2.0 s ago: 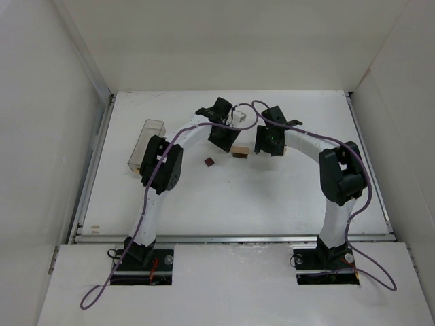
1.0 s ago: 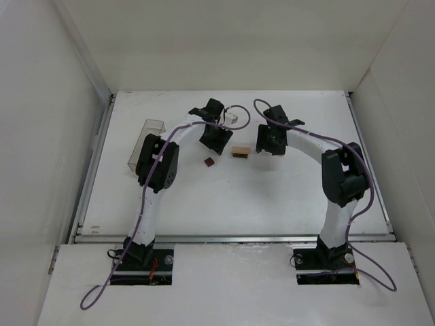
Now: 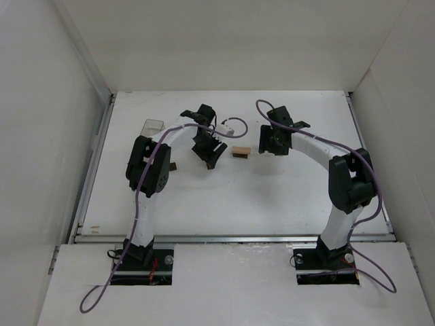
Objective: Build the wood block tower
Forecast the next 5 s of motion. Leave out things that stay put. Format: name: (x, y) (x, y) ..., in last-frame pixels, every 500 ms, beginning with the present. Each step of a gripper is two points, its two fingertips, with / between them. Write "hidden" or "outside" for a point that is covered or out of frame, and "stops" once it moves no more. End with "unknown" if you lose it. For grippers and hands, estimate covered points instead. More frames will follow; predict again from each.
robot's left gripper: (206, 161)/(213, 168) (208, 166)/(211, 169) (208, 163)/(213, 169) (207, 152)/(213, 163) (207, 161)/(220, 167) (212, 162)/(221, 166) (212, 161)/(218, 163) (212, 129)/(215, 135) (234, 138)/(236, 144) (240, 137)/(242, 143) (238, 136)/(241, 143)
robot's right gripper: (261, 152)/(275, 154) (262, 153)/(275, 155) (262, 153)/(276, 154) (264, 154)/(278, 156) (266, 154)/(280, 156) (267, 157)/(281, 159) (268, 155)/(282, 157) (260, 133)/(273, 134) (244, 126)/(253, 127) (242, 132)/(248, 133) (240, 137)/(241, 138)

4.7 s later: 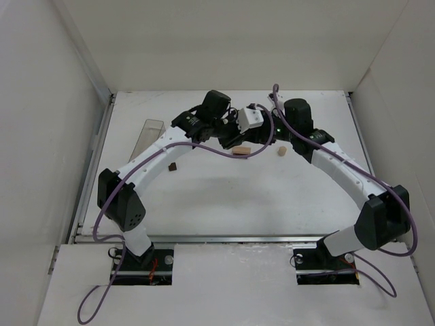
robot's left gripper: (239, 136)/(241, 142) (237, 136)/(240, 143) (237, 136)/(240, 143) (230, 126)/(242, 148) (165, 122)/(188, 133) (155, 129)/(177, 135) stops
robot's right gripper: (239, 137)/(244, 137) (239, 138)/(240, 138) (239, 137)/(241, 138) (245, 132)/(248, 133) (256, 142)/(258, 143) (247, 147)/(249, 147) (243, 144)/(246, 144) (242, 145)/(245, 145) stops

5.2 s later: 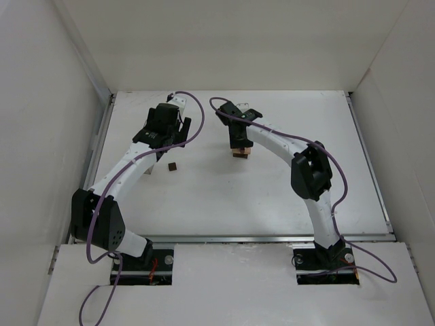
robot's left gripper: (156, 131)/(178, 136) (156, 130)/(178, 136) (156, 130)/(178, 136) (156, 131)/(178, 137) (156, 131)/(178, 137) (156, 131)/(179, 137) (163, 145)/(181, 155) (165, 163)/(178, 180) (171, 159)/(179, 173) (170, 166)/(175, 175) (173, 163)/(176, 168)
robot's right gripper: (239, 147)/(247, 146) (241, 146)/(244, 146) (241, 146)/(244, 146) (241, 146)/(244, 145) (242, 145)/(244, 145) (238, 145)/(247, 145) (236, 142)/(249, 142) (245, 133)/(258, 135) (245, 138)/(258, 139) stops

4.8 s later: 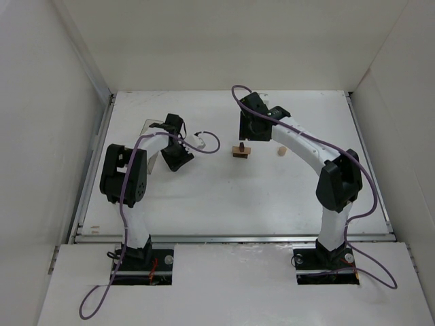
dark brown wood block: hidden hidden hidden (218, 128) hidden hidden (237, 126) (251, 138) (275, 144) (281, 144) (278, 144)
robot's left gripper: (172, 162)/(176, 170) (175, 162)/(178, 167) (197, 111)/(199, 119) (218, 125)/(219, 133) (218, 124)/(219, 131) (219, 124)/(220, 132) (213, 111)/(222, 137) (194, 127)/(209, 149) (231, 122)/(234, 147) (244, 143)/(244, 162) (225, 133)/(231, 151)
robot's right gripper: (245, 137)/(259, 138) (245, 137)/(259, 138) (245, 115)/(258, 117) (221, 125)/(229, 125) (217, 127)/(223, 128) (212, 125)/(216, 125) (219, 124)/(222, 124) (250, 133)/(253, 133) (274, 140)/(277, 141) (282, 140)/(285, 141) (278, 141)/(281, 142)

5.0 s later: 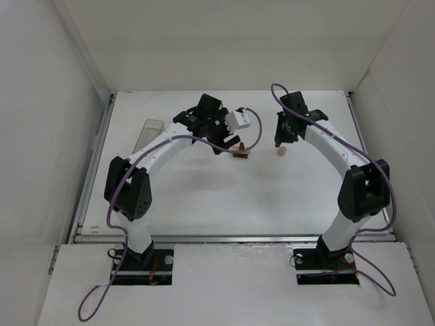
dark brown wood block: (277, 144) (253, 145) (251, 148) stops
robot's left gripper: (221, 132)/(228, 149) (194, 129)/(208, 141) (187, 126)/(203, 136) stops
robot's right gripper: (276, 140)/(279, 140) (252, 140)/(255, 141) (250, 144)/(253, 145) (247, 145)/(250, 145) (247, 146)/(250, 146) (247, 145)/(250, 145) (247, 145)/(250, 145) (246, 145)/(251, 145) (246, 145)/(251, 145) (243, 138)/(256, 140) (236, 138)/(250, 140)

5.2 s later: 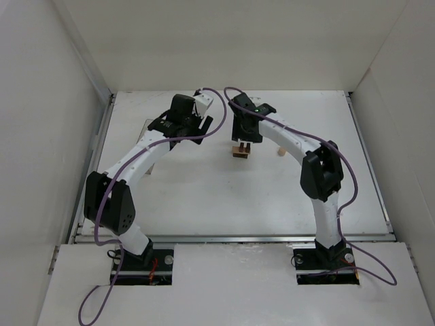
robot's right gripper: (239, 140)/(253, 141) (239, 144)/(253, 145) (240, 145)/(251, 146) (241, 146)/(249, 147) (241, 147)/(247, 147) (238, 146)/(245, 146) (238, 147)/(245, 147) (239, 146)/(246, 147) (238, 147)/(247, 148) (235, 148)/(250, 149) (262, 118)/(279, 123)

